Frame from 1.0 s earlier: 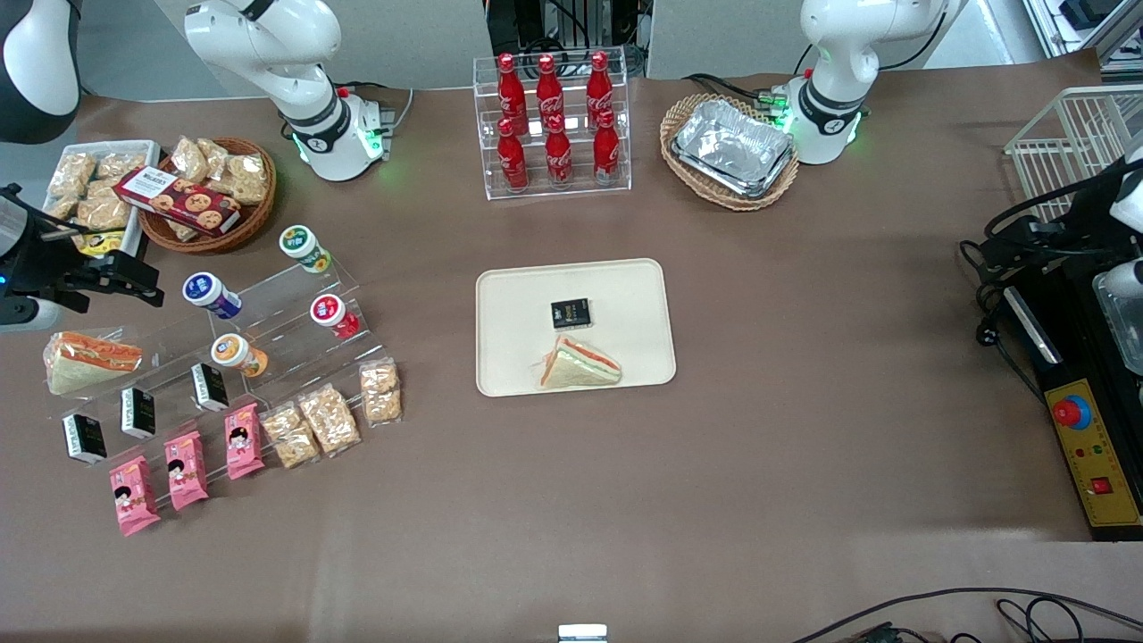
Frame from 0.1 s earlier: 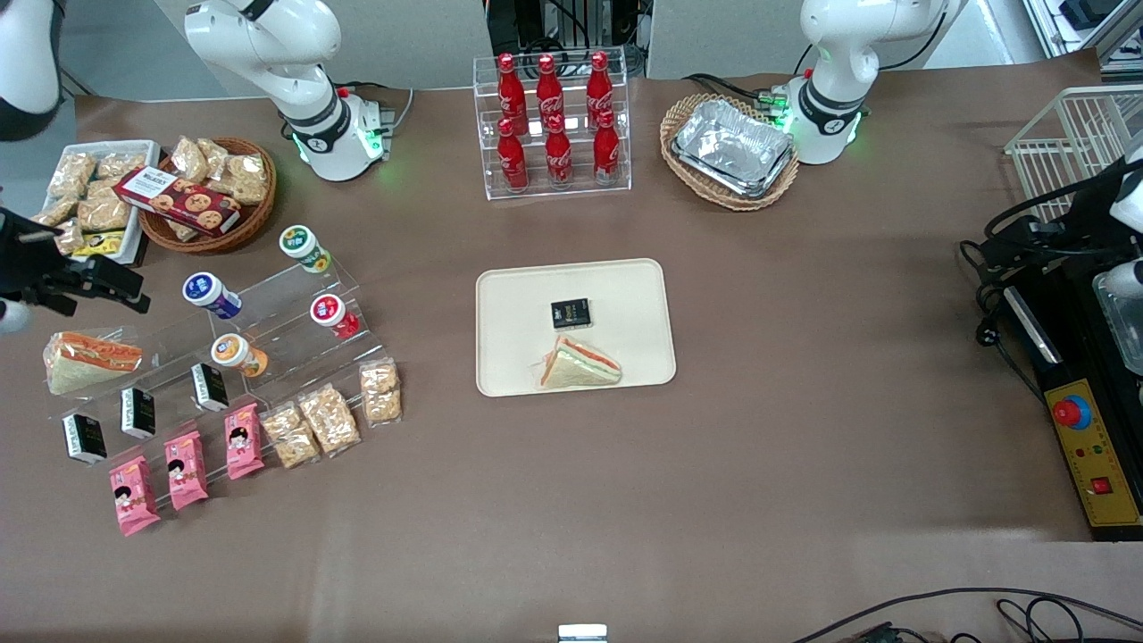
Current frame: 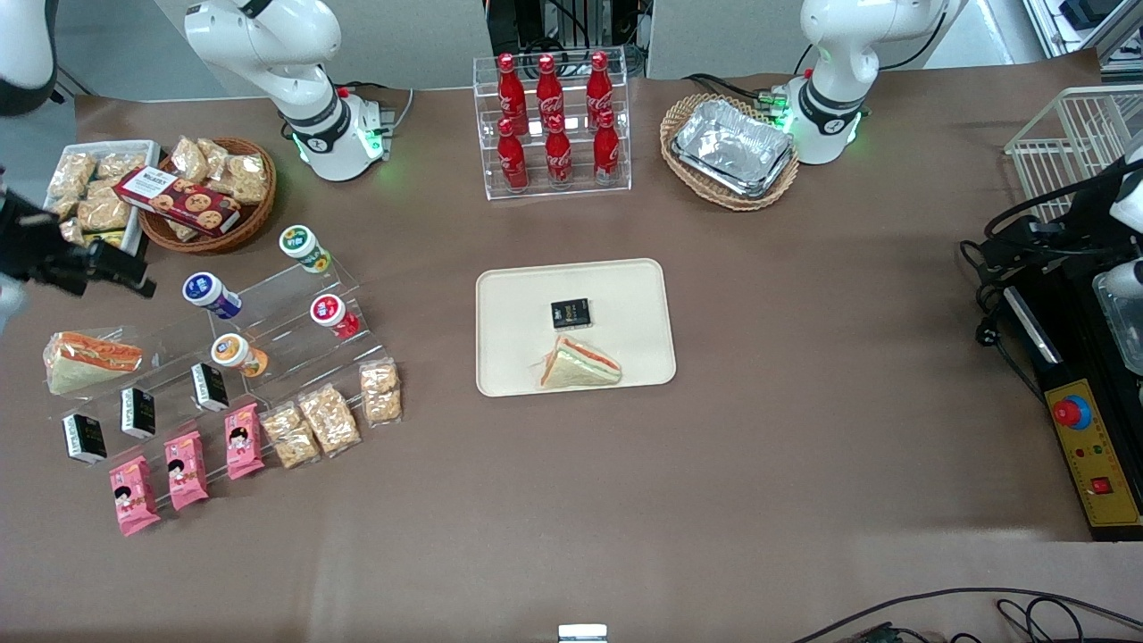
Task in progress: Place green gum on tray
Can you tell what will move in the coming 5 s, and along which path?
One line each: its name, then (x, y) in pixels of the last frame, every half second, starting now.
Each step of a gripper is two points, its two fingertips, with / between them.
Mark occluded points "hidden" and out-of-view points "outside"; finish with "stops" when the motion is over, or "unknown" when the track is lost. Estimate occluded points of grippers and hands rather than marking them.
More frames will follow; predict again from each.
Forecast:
green gum bottle: (304, 248) (304, 248) (304, 248) (304, 248) (304, 248) (304, 248) (300, 244) (276, 200) (294, 141) (402, 195) (509, 248)
gripper: (88, 291)/(151, 292) (181, 172)/(241, 170) (208, 195)/(263, 193) (268, 242)/(317, 240) (277, 248)/(325, 247) (287, 253)/(320, 252) (289, 253)/(319, 252) (247, 203)/(281, 201) (290, 121)/(328, 119) (464, 162)/(499, 162) (496, 247)/(526, 248)

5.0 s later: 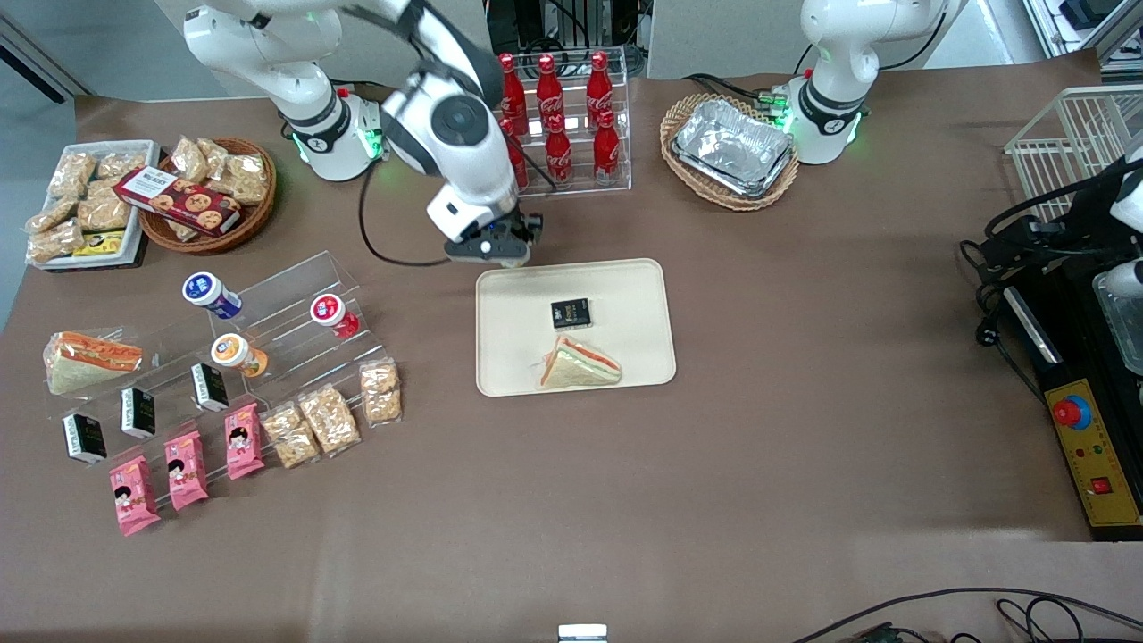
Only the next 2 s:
green gum bottle: (509, 248) hidden hidden hidden (521, 286)
gripper: (496, 246)/(526, 247) (511, 278)/(539, 278) (505, 291)/(542, 290) (470, 300)/(517, 303) (422, 274)/(478, 281)

